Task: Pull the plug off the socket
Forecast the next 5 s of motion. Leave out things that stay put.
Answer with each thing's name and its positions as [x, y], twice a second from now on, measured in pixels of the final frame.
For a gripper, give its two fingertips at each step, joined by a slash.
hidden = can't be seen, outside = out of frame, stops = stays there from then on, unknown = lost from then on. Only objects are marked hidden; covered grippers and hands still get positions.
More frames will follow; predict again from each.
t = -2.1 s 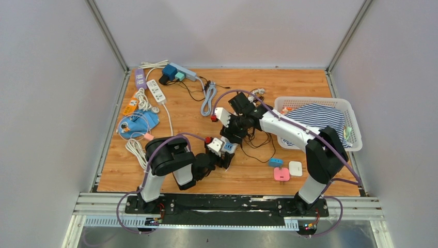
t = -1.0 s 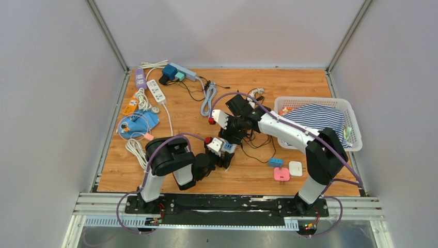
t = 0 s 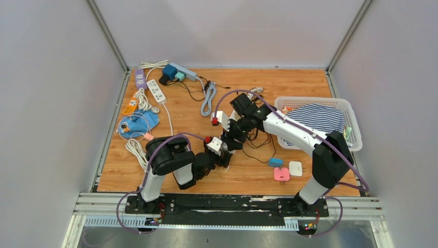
white cube plug adapter: hidden [231, 140] [234, 143] [234, 149] [234, 156] [232, 160] [231, 160] [230, 160] [230, 160] [231, 157] [222, 146]
robot's left gripper: [220, 143]/[233, 151] [216, 145]/[230, 155] [214, 140]/[226, 158] [223, 153]/[229, 174] [227, 152]/[233, 172] [228, 153]/[234, 169] [230, 156]/[234, 168] [230, 156]/[235, 168] [231, 157]/[235, 169] [230, 157]/[234, 168] [217, 145]/[225, 154]
robot's right gripper: [229, 150]/[230, 138] [232, 146]/[234, 135] [235, 150]/[235, 139] [239, 157]/[235, 145] [237, 162]/[233, 151] [234, 163]/[230, 152] [233, 164]/[229, 153] [235, 167]/[229, 150] [236, 165]/[230, 147] [242, 154]/[238, 133] [241, 151]/[240, 130]

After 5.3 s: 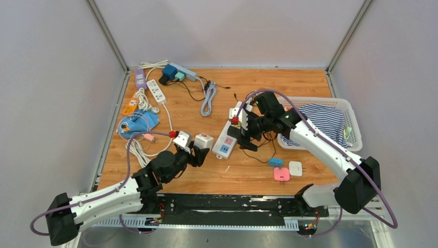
white cube plug adapter: [203, 143] [183, 132] [168, 126] hidden hidden [157, 132] hidden hidden [157, 131] stops
robot's left gripper: [199, 142]/[209, 147] [174, 137]/[185, 137] [164, 130]/[174, 125] [157, 131]/[165, 123] [154, 130]/[162, 122] [149, 137]/[161, 125] [157, 130]/[170, 117] [186, 121]/[201, 119] [205, 112]/[219, 119] [209, 125]/[222, 135] [209, 122]/[223, 132]
robot's right gripper: [240, 147]/[241, 127] [239, 146]/[241, 126] [239, 146]/[241, 126] [239, 146]/[241, 126] [239, 147]/[241, 126] [239, 147]/[241, 126] [240, 146]/[242, 125] [242, 135]/[248, 114] [238, 138]/[242, 122] [240, 134]/[245, 124] [241, 136]/[246, 128]

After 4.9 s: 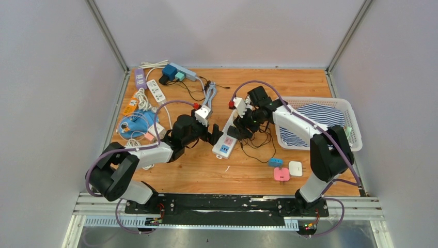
robot's left gripper: [209, 122]/[223, 132] [209, 121]/[223, 131] [209, 121]/[223, 131] [209, 121]/[223, 132] [208, 123]/[222, 134] [212, 130]/[223, 144] [213, 138]/[227, 147] [216, 144]/[232, 153] stops
robot's right gripper: [241, 136]/[246, 128] [241, 136]/[246, 128] [238, 137]/[242, 130] stops

